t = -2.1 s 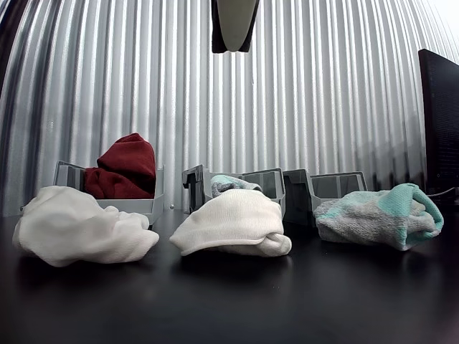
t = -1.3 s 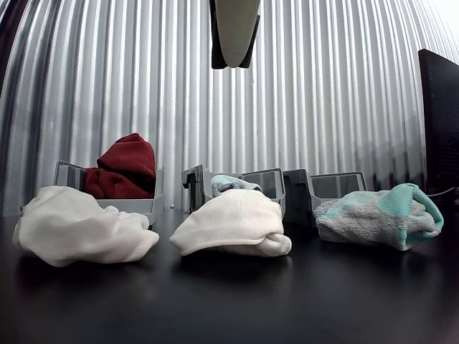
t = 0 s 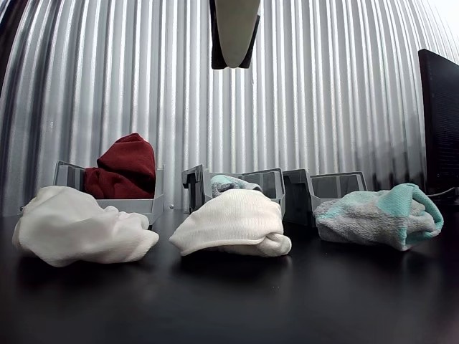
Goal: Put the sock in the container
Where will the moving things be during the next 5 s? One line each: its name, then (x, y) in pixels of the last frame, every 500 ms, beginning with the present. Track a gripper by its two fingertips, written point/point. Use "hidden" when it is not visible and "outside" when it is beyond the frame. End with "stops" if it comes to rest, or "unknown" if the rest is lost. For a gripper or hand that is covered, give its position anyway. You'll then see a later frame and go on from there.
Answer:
gray and teal sock: (379, 217) (369, 216) (304, 214) (238, 212) (229, 212) (231, 212) (229, 212) (225, 212) stops
white robot gripper: (235, 67)/(224, 67) outside outside (234, 52)/(227, 52) (233, 99)/(227, 100) (232, 122)/(227, 122) (232, 143)/(227, 143) (232, 151)/(227, 152) (232, 156)/(227, 156) (232, 163)/(228, 163) (232, 169)/(227, 167)

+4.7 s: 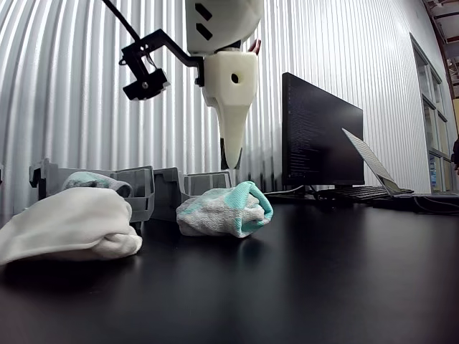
gray and teal sock: (224, 211) (222, 211) (221, 212) (221, 213) (221, 213) (224, 213) (228, 196) (228, 152) (227, 108) (228, 117) (227, 144)
white robot gripper: (232, 168)/(227, 168) (232, 169)/(227, 166) (231, 187)/(225, 172) (231, 204)/(223, 178) (231, 219)/(223, 187) (231, 221)/(226, 205) (232, 201)/(228, 197) (232, 156)/(228, 154) (231, 113)/(228, 112) (231, 122)/(228, 120) (230, 149)/(227, 145)

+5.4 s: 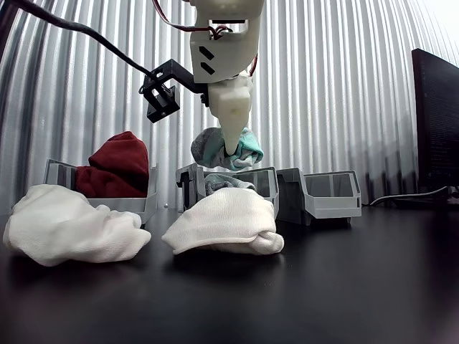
gray and teal sock: (227, 150) (225, 160) (222, 159) (221, 159) (222, 160) (226, 161) stops
white robot gripper: (230, 156)/(227, 150) (230, 156)/(225, 131) (231, 172)/(224, 146) (232, 150)/(225, 136) (232, 92)/(227, 93) (233, 38)/(227, 39) outside outside (234, 85)/(227, 86) (234, 94)/(227, 95) (234, 96)/(227, 97)

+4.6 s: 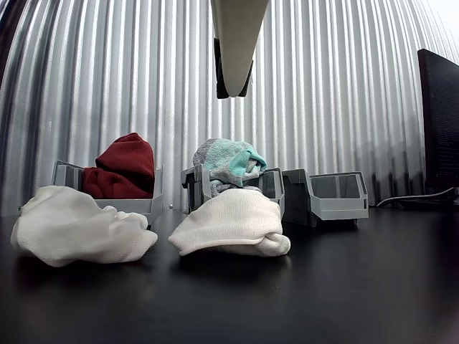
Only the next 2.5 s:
white robot gripper: (234, 96)/(227, 97) (234, 96)/(227, 97) (234, 96)/(227, 97) (234, 81)/(227, 82) (234, 65)/(227, 66) (234, 49)/(226, 51)

